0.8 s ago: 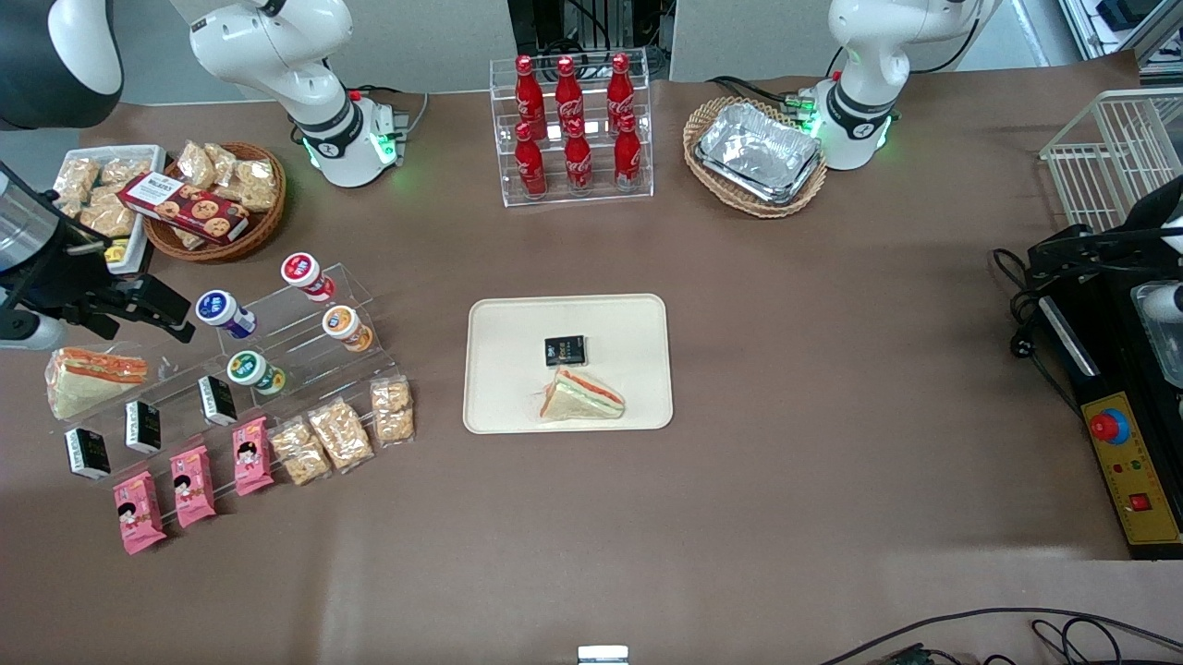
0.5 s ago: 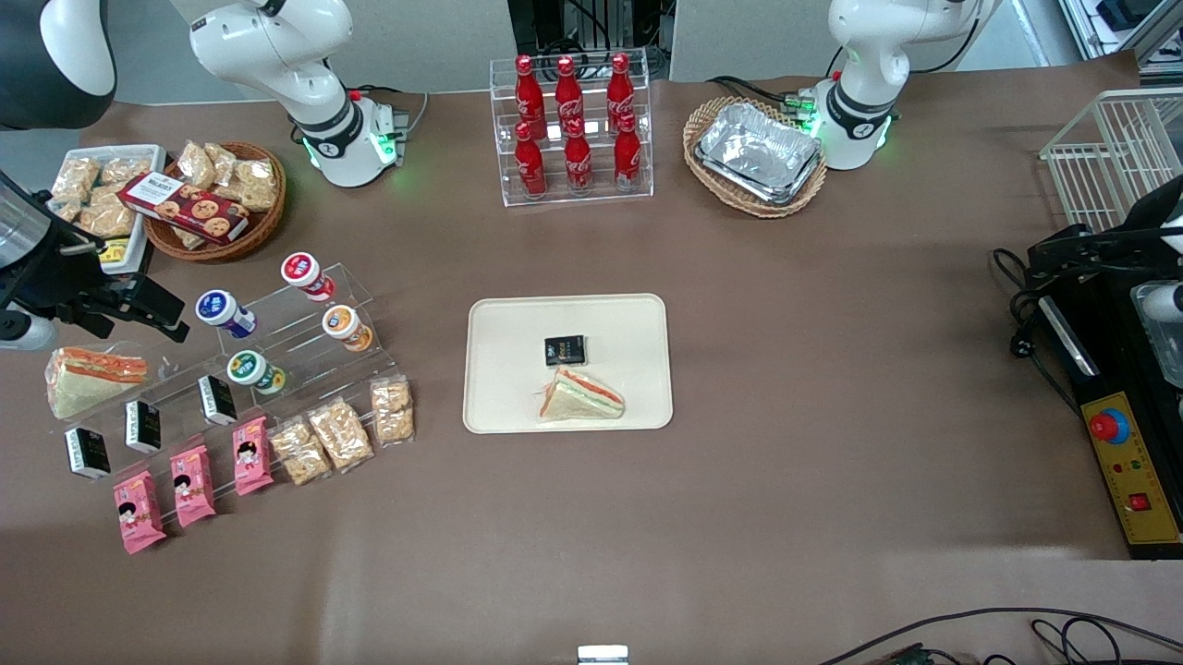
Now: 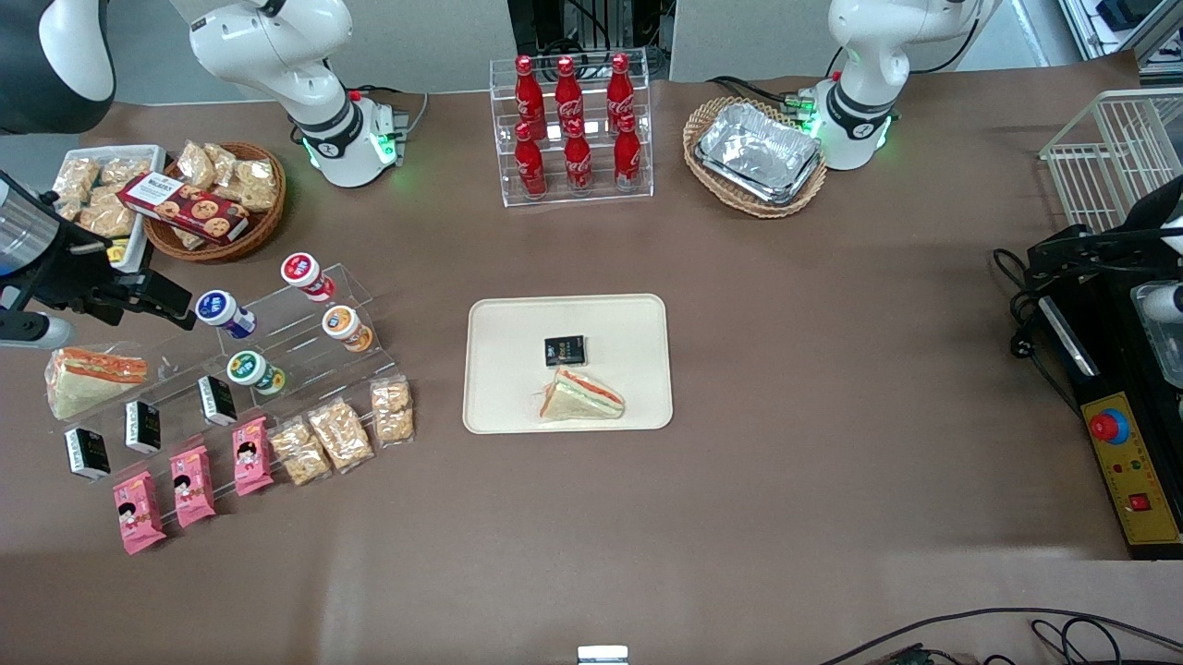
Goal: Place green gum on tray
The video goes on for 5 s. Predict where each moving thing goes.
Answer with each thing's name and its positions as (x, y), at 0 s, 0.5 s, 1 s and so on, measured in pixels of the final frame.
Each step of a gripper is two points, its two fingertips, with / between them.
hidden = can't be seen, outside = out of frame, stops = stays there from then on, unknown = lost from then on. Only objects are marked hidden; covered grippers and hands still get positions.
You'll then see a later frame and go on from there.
green gum bottle: (255, 373) (255, 373) (255, 373) (255, 373) (255, 373) (255, 373) (255, 373) (253, 374) (244, 364) (268, 343) (333, 326)
gripper: (126, 320)/(193, 324) (154, 332)/(217, 332) (172, 349)/(230, 342) (208, 356)/(262, 349) (222, 361)/(275, 353) (215, 371)/(267, 362) (219, 376)/(266, 367) (228, 378)/(266, 372) (224, 373)/(257, 366) (185, 322)/(222, 313) (249, 295)/(289, 289)

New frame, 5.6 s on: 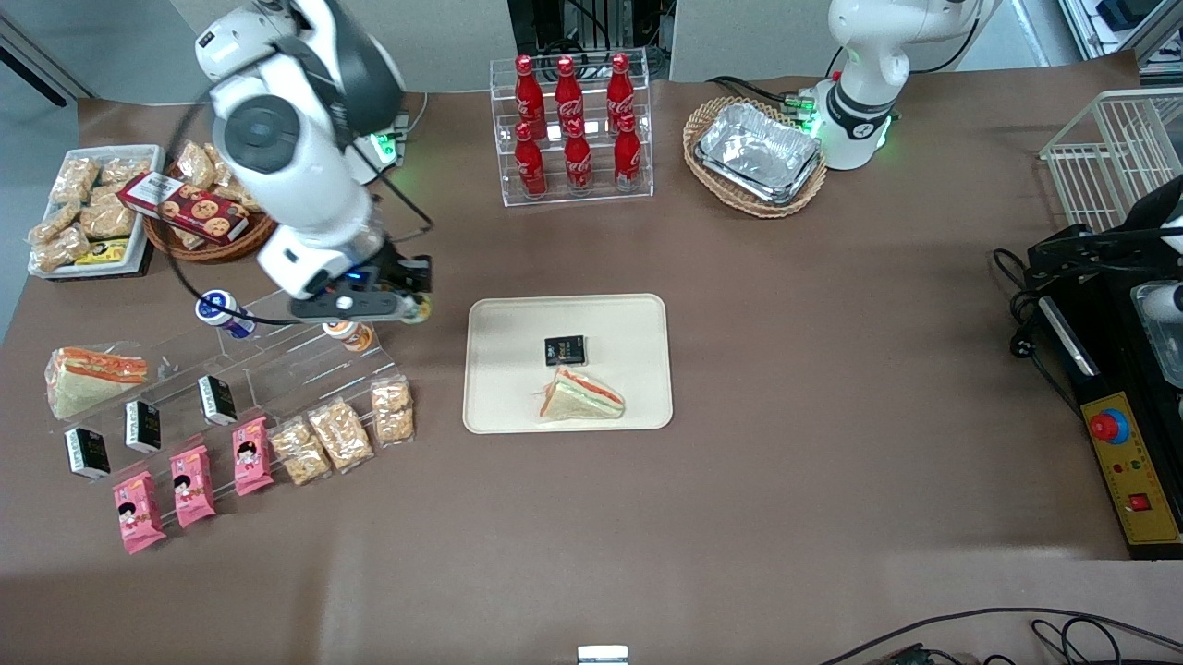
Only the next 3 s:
green gum bottle: (408, 307) (460, 326) (498, 333) (510, 336) stops
gripper: (381, 300)/(419, 298) (440, 328)/(474, 326) (479, 335)/(510, 333) (489, 339)/(519, 337) (489, 338)/(536, 336) (468, 354)/(518, 352) (339, 355)/(394, 354)

